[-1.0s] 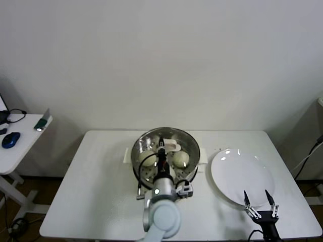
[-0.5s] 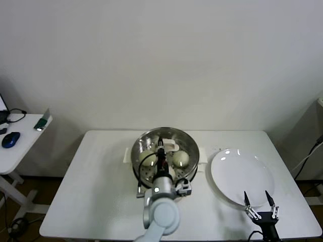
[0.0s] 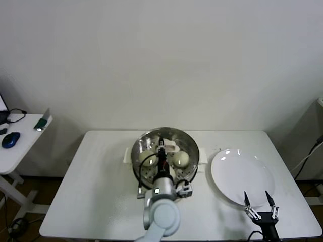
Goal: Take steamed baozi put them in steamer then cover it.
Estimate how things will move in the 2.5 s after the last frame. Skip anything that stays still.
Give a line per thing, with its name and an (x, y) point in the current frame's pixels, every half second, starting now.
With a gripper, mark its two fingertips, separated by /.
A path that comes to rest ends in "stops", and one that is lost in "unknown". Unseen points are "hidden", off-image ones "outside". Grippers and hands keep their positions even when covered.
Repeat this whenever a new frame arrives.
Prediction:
robot's left gripper: (161, 137)/(162, 139) (162, 135)/(163, 145) (149, 133)/(159, 148) (112, 138)/(135, 148) (91, 158)/(113, 160) (85, 166)/(107, 167)
robot's right gripper: (266, 192)/(245, 192) (265, 192)/(243, 192) (265, 191)/(244, 190) (270, 184)/(248, 182) stops

